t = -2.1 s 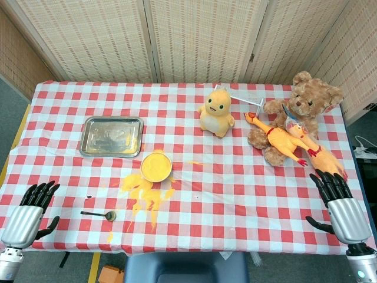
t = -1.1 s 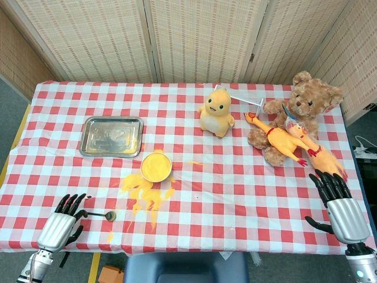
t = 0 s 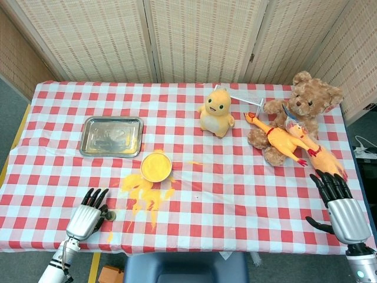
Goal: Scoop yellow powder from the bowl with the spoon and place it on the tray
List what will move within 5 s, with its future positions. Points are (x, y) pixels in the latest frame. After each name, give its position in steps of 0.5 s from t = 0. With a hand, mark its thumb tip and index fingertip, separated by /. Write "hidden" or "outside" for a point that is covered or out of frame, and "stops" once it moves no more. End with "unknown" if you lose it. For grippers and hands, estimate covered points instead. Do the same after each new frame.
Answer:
metal spoon with black handle: (101, 215) (100, 216) (100, 215) (104, 210) (125, 190) (141, 170) (147, 163) (148, 164) (148, 165) (148, 166) (148, 170)
left robot hand: (104, 218)/(106, 212) (103, 216)/(104, 213) (104, 216)/(105, 212) (107, 211)/(109, 208) (128, 191)/(130, 187) (144, 172)/(147, 167) (150, 165)/(153, 159) (150, 163)/(153, 155) (142, 162)/(146, 155) (131, 161)/(135, 156) (133, 170)/(136, 165)
right robot hand: (306, 218)/(310, 175) (306, 218)/(310, 175) (306, 218)/(310, 175) (306, 218)/(310, 175) (310, 216)/(316, 172) (315, 212)/(323, 169) stops

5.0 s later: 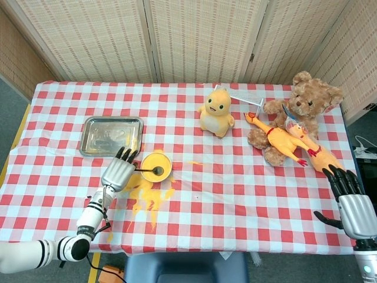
metal spoon with black handle: (148, 170) (149, 175) (149, 177) (152, 178) (156, 178) stops
left robot hand: (133, 170)/(136, 165) (138, 179)/(140, 175) (142, 184)/(144, 180) (148, 186)/(150, 182) (155, 186)/(157, 181) (155, 193)/(158, 185) (152, 202)/(158, 189) (158, 198)/(162, 189) (161, 197)/(164, 188) (161, 195)/(163, 188) (161, 193)/(163, 188)
right robot hand: (314, 212)/(323, 169) (314, 214)/(323, 170) (314, 215)/(322, 171) (315, 215)/(323, 171) (315, 216)/(324, 172) (314, 217)/(321, 173) stops

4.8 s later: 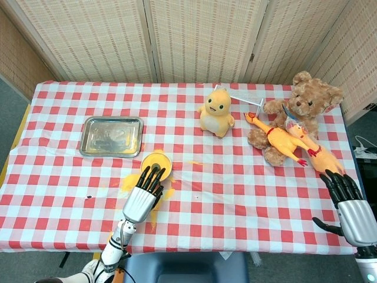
metal spoon with black handle: (158, 178) (158, 178) (158, 177) (157, 176) (156, 177) (156, 176) (154, 173) (153, 170) (151, 170) (148, 171) (147, 167)
left robot hand: (161, 193)/(163, 188) (162, 193)/(163, 188) (162, 193)/(164, 188) (161, 192)/(162, 187) (161, 192)/(162, 187) (161, 190)/(161, 185) (157, 183)/(156, 178) (153, 177)/(152, 173) (150, 176)/(150, 172) (146, 173)/(146, 170) (142, 167)/(143, 164)

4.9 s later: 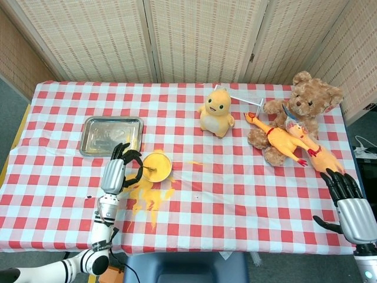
metal spoon with black handle: (147, 168) (149, 163) (152, 167) (151, 171) (150, 165) (149, 159) (150, 158) (151, 163) (150, 167) (152, 162) (153, 161)
left robot hand: (142, 168)/(142, 165) (144, 163)/(145, 160) (148, 168)/(148, 165) (148, 171)/(148, 169) (146, 165)/(146, 162) (146, 158)/(146, 155) (147, 158)/(147, 155) (148, 163)/(148, 160) (147, 166)/(147, 163) (149, 161)/(149, 158) (151, 162)/(152, 159)

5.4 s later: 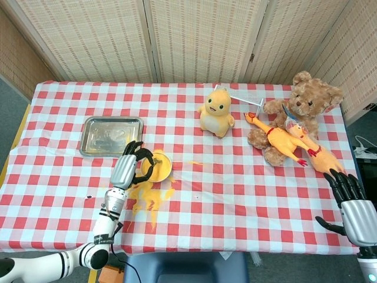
metal spoon with black handle: (154, 164) (152, 173) (153, 173) (153, 168) (153, 158) (153, 159) (150, 164) (146, 155) (120, 135) stops
left robot hand: (152, 167)/(153, 164) (149, 173)/(150, 170) (150, 172)/(150, 169) (149, 165)/(149, 162) (150, 153)/(150, 150) (150, 156)/(150, 153) (146, 160)/(147, 157) (140, 151)/(141, 148) (114, 131)/(114, 128) (113, 134)/(113, 131) (112, 137)/(107, 118)

